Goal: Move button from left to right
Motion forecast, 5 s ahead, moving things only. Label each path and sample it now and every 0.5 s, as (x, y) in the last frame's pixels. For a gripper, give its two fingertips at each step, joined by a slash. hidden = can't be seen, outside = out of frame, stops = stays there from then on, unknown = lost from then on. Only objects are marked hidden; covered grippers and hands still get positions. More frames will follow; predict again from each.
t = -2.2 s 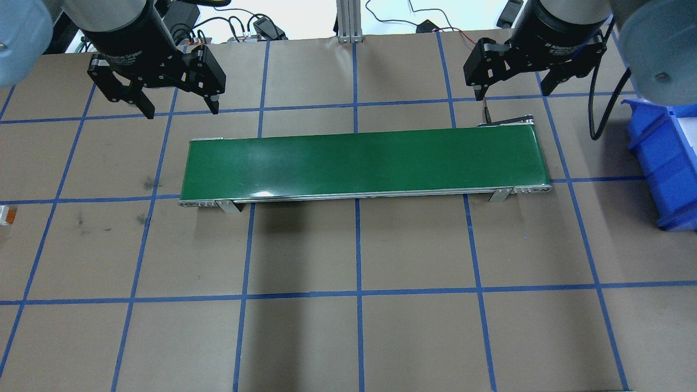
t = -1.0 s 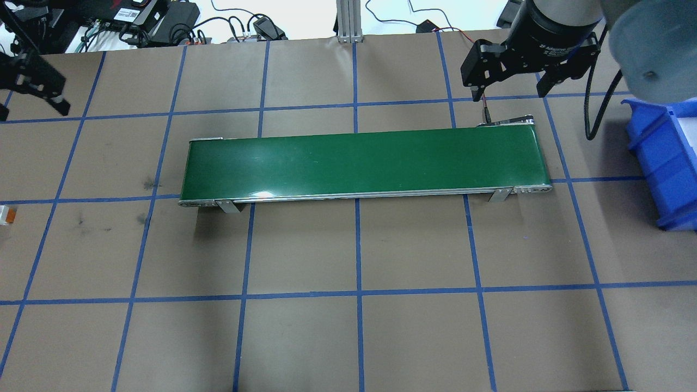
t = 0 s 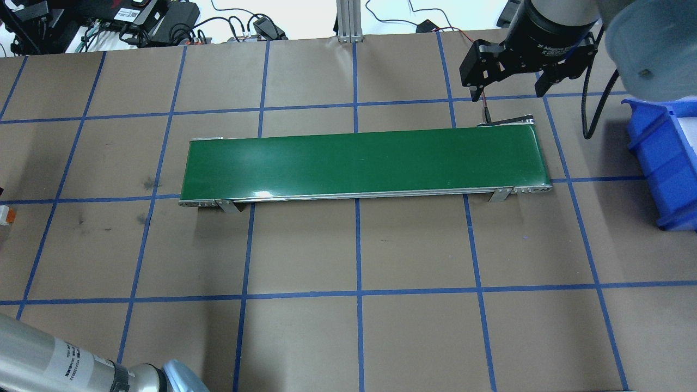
green push button with white and orange base: (3, 215) (3, 215) (3, 215) (3, 215) (1, 215) (0, 215) hidden hidden (36, 141) (103, 130) (125, 137)
left gripper: outside (11, 198)/(0, 223) (15, 204)/(0, 225) (6, 209)/(0, 222) (3, 209)/(0, 221) outside outside outside (34, 131)/(39, 143) (96, 123)/(111, 132) (120, 129)/(131, 139)
right gripper: (475, 101)/(539, 97) (474, 100)/(539, 97) (474, 100)/(539, 97) (475, 107)/(539, 102) (476, 108)/(541, 102) (478, 110)/(542, 102) (478, 114)/(542, 105) (480, 119)/(544, 110) (483, 120)/(547, 110) (474, 118)/(537, 110) (476, 117)/(539, 107)

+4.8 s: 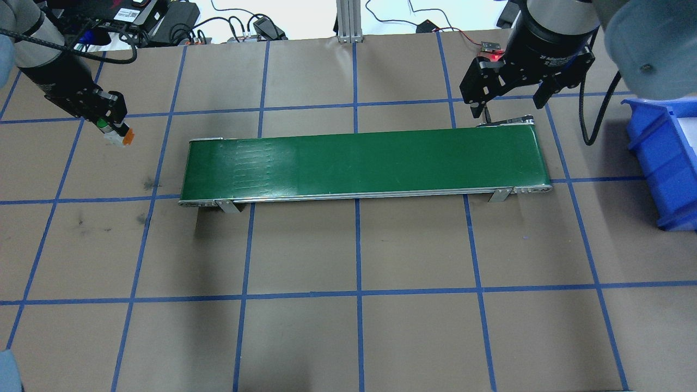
green push button with white and orange base: (117, 132) (136, 144) (157, 149) (205, 149) (218, 153) (221, 156) (236, 158) (254, 156) (273, 154) (293, 153) (312, 153)
left gripper: (109, 124)/(124, 134) (135, 135)/(140, 147) (158, 139)/(152, 153) (203, 141)/(195, 155) (216, 146)/(207, 161) (219, 150)/(209, 167) (221, 146)/(204, 177) (220, 146)/(204, 177) (212, 142)/(207, 175) (192, 144)/(219, 170) (180, 158)/(224, 158)
right gripper: (476, 118)/(539, 108) (476, 115)/(539, 106) (476, 115)/(539, 106) (476, 116)/(539, 107) (477, 117)/(540, 107) (478, 117)/(541, 108) (478, 117)/(541, 108) (478, 116)/(541, 107) (474, 113)/(536, 104) (470, 113)/(531, 105) (453, 115)/(509, 110)

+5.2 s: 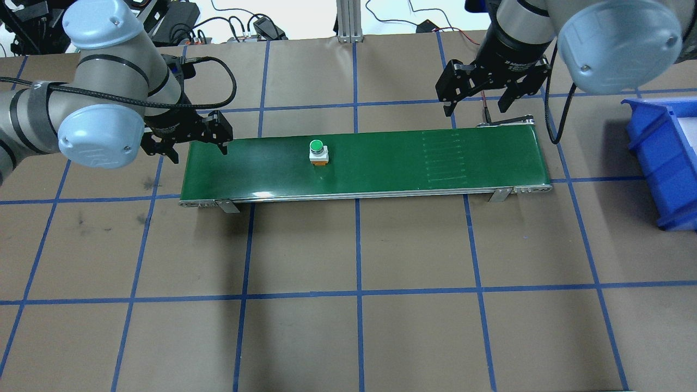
green push button with white and orange base: (318, 152) (336, 152) (353, 151) (373, 150) (395, 149) (414, 148) (431, 148) (448, 143) (487, 123) (588, 101) (676, 96)
left gripper: (176, 162)/(225, 154) (156, 127)/(213, 118) (139, 93)/(202, 84) (136, 84)/(201, 76) stops
right gripper: (448, 115)/(502, 112) (430, 118)/(481, 120) (414, 122)/(462, 129) (405, 124)/(449, 134) (399, 129)/(443, 138) (401, 139)/(444, 146) (414, 150)/(450, 153) (435, 149)/(461, 146) (473, 130)/(499, 125) (572, 108)/(601, 102) (658, 103)/(689, 96)

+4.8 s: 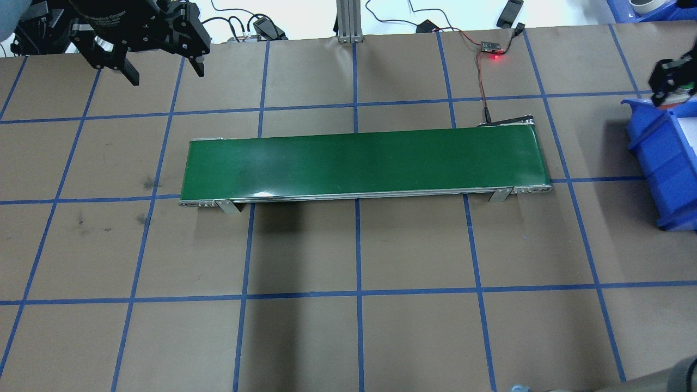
right gripper: (658, 103)/(689, 96) outside outside outside (695, 147)/(696, 147) (693, 146)/(696, 146) outside (692, 120)/(696, 120) (606, 105)/(649, 105) (504, 104)/(569, 105) (474, 110)/(540, 110)

